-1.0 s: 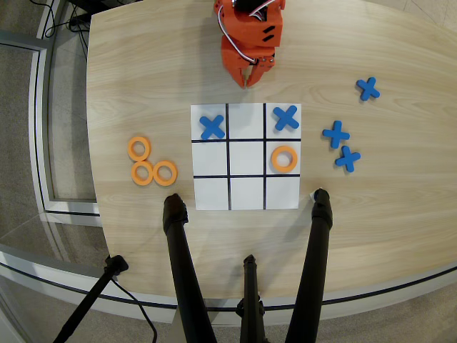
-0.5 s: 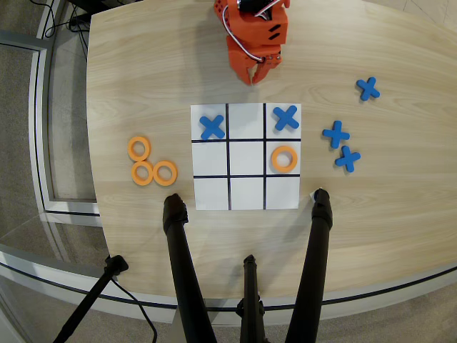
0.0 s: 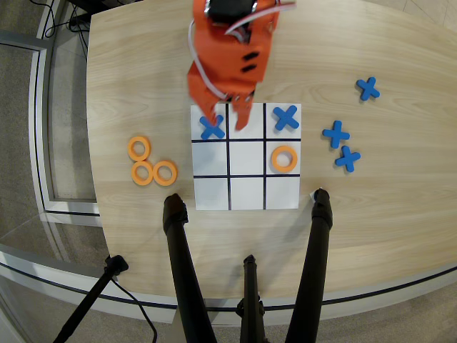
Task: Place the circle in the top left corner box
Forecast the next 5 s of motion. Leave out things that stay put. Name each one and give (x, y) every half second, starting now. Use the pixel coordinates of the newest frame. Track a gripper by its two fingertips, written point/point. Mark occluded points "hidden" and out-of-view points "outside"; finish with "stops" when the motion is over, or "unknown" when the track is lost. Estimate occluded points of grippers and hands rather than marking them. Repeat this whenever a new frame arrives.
orange ring: (165, 173) (165, 173) (165, 173) (165, 173) (165, 173) (166, 156) hidden (156, 92) (167, 104) (216, 159) (278, 194)
gripper: (219, 125)/(236, 128) (172, 165)/(187, 172) (168, 172)/(182, 179) (170, 174)/(185, 181) (170, 174)/(186, 182) (174, 149)/(190, 158) (173, 118)/(187, 128) (163, 81)/(170, 89) (155, 90)/(158, 92) (251, 165)/(255, 165) (287, 196)/(291, 196)

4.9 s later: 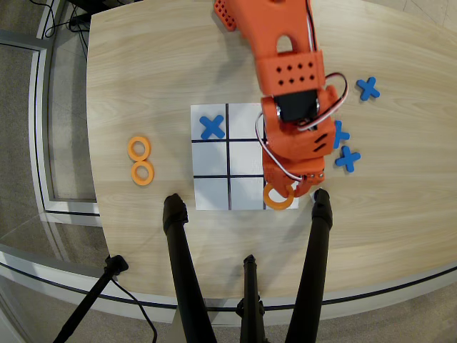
orange ring: (278, 195) (275, 189) (284, 189) (284, 192) (283, 193) (287, 195) (289, 192) stops
gripper: (289, 196)/(292, 196) (284, 191)/(287, 191) (293, 191)/(296, 191) (294, 195)/(297, 195) (293, 194)/(296, 195) (292, 194)/(297, 194) (292, 194)/(298, 194) (276, 149)/(283, 149) (254, 104)/(261, 104) (229, 84)/(230, 84) (178, 12)/(178, 13)

